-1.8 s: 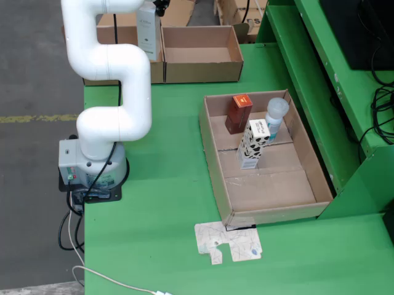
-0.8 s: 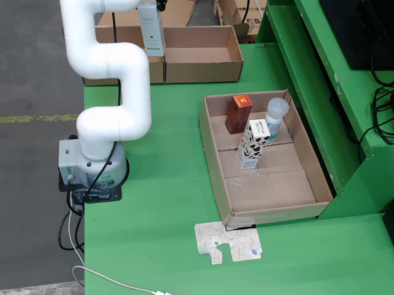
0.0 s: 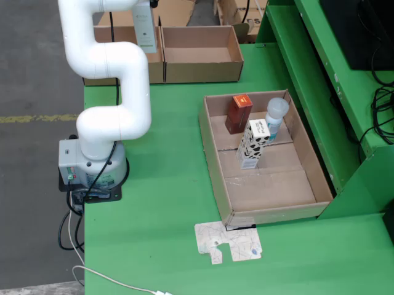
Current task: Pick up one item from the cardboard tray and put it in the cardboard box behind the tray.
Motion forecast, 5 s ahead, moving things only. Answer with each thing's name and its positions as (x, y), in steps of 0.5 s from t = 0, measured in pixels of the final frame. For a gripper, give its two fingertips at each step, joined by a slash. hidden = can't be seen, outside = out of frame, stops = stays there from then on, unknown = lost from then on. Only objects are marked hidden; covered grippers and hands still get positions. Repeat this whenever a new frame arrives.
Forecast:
tall white carton: (145, 26) (146, 30) (148, 33) (150, 31) (155, 27) (152, 27) (150, 27) (146, 29) (143, 32) (141, 35) (143, 38)
black two-finger gripper: (132, 6)/(153, 7) (134, 11)/(155, 11) (135, 16)/(156, 16) (136, 14)/(158, 13) (140, 10)/(161, 7) (138, 9)/(159, 7) (136, 8)/(157, 8) (133, 11)/(154, 11) (130, 15)/(151, 14) (129, 19)/(150, 19) (131, 24)/(151, 24)

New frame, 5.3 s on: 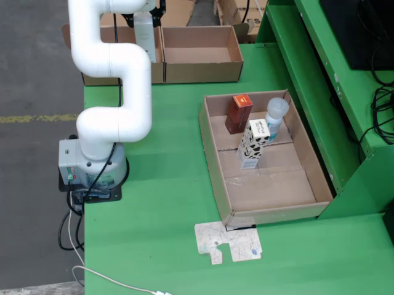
tall white carton: (145, 39) (148, 39) (151, 41) (152, 44) (152, 47) (151, 49) (150, 47) (150, 45) stops
black two-finger gripper: (134, 27)/(154, 26) (137, 28)/(158, 27) (140, 31)/(160, 30) (141, 35)/(162, 34) (141, 40)/(162, 40) (140, 45)/(161, 44) (139, 42)/(161, 41) (139, 39)/(160, 38) stops

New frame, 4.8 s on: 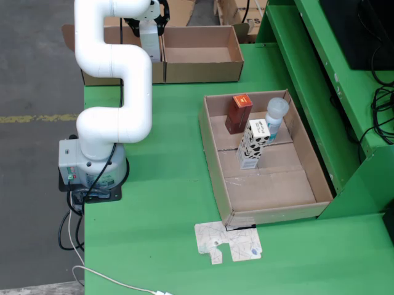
black two-finger gripper: (139, 36)/(159, 35) (139, 36)/(159, 35) (134, 35)/(166, 32) (130, 33)/(172, 30) (128, 32)/(175, 28) (128, 32)/(175, 28) (128, 32)/(175, 28) (123, 32)/(171, 29) (118, 35)/(168, 39) (114, 33)/(163, 48) (112, 44)/(159, 65)

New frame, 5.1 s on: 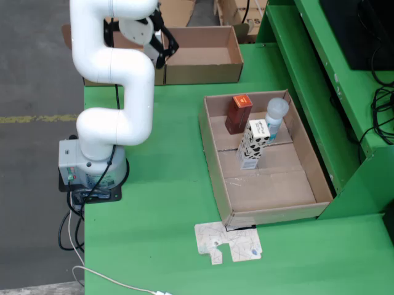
black two-finger gripper: (111, 47)/(158, 68) (112, 56)/(158, 85) (111, 65)/(156, 100) (116, 69)/(165, 111) (128, 74)/(175, 119) (140, 84)/(187, 130) (153, 103)/(193, 144) (155, 117)/(187, 162) (156, 125)/(179, 177) stops

